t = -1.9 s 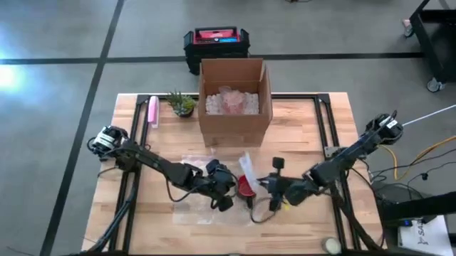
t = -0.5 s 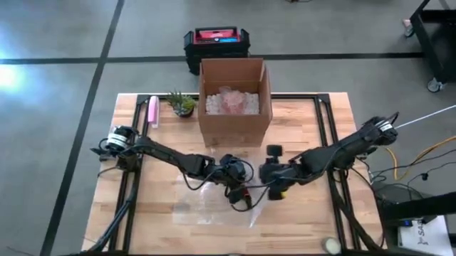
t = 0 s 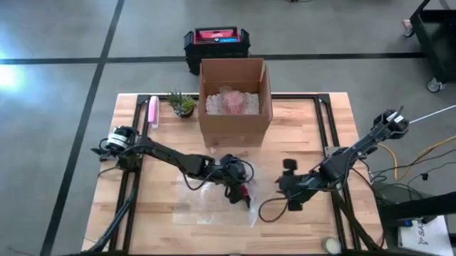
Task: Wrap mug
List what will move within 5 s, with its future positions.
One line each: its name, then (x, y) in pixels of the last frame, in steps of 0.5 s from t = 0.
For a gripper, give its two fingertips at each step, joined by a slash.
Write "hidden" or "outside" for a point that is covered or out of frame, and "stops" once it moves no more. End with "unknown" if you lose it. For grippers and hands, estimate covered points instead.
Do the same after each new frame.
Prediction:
left gripper: (243, 186)/(241, 191) (241, 186)/(239, 191) (239, 185)/(236, 192) (241, 187)/(239, 191) (241, 187)/(239, 191) (238, 183)/(238, 189) (232, 177)/(235, 186) (238, 185)/(237, 191) stops
right gripper: (275, 181)/(276, 193) (241, 183)/(243, 188) (239, 183)/(241, 188) (248, 177)/(250, 182) (250, 179)/(251, 182) (240, 185)/(242, 189) (238, 187)/(239, 191) (239, 186)/(241, 190) (243, 181)/(246, 188) (234, 186)/(237, 190) (237, 183)/(239, 187)

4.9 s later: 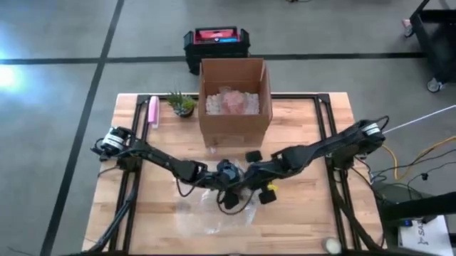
red mug: (240, 191) hidden hidden (242, 188) (241, 189) (240, 189) (228, 193) (226, 193) stops
clear bubble wrap sheet: (216, 198) (216, 198) (216, 199) (217, 199) (217, 199) (217, 199) (217, 193) (222, 192) stops
left gripper: (238, 187)/(237, 191) (237, 188)/(236, 192) (228, 184)/(226, 189) (206, 186)/(202, 193) (186, 195)/(183, 202) (181, 198)/(179, 203) (216, 187)/(214, 191) (228, 189)/(226, 193) (227, 189)/(225, 194) (224, 187)/(222, 193) (221, 187)/(220, 192)
right gripper: (237, 183)/(239, 187) (234, 184)/(236, 188) (245, 181)/(247, 185) (265, 174)/(266, 178) (266, 175)/(267, 181) (251, 181)/(253, 190) (235, 186)/(237, 193) (237, 183)/(239, 189) (232, 185)/(234, 189) (228, 187)/(230, 190) (227, 186)/(230, 190)

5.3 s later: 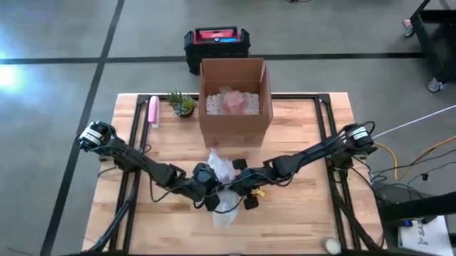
right gripper: (227, 186)/(229, 189) (225, 185)/(227, 188) (224, 184)/(226, 188) (224, 184)/(226, 188) (225, 182)/(228, 186) (231, 171)/(234, 177) (229, 164)/(233, 173) (224, 173)/(227, 178) (227, 183)/(230, 187) stops

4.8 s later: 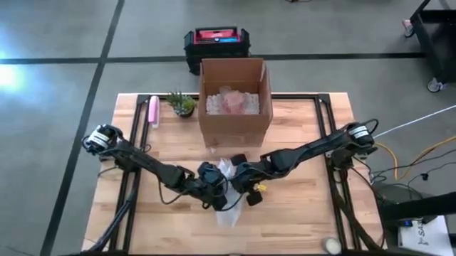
left gripper: (227, 186)/(226, 191) (227, 186)/(225, 191) (221, 194)/(219, 202) (216, 202)/(213, 212) (219, 199)/(217, 207) (223, 192)/(222, 198) (225, 189)/(224, 195) stops

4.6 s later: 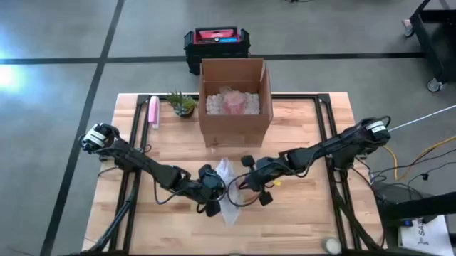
left gripper: (225, 189)/(224, 195) (225, 189)/(224, 195) (225, 189)/(224, 195) (224, 184)/(223, 192) (222, 178)/(221, 189) (223, 181)/(223, 191) (226, 187)/(225, 194) stops
right gripper: (238, 184)/(241, 189) (234, 186)/(236, 190) (229, 187)/(231, 192) (228, 188)/(230, 192) (228, 188)/(230, 192) (229, 188)/(231, 192) (229, 185)/(232, 190) (227, 181)/(231, 188) (223, 187)/(226, 192) stops

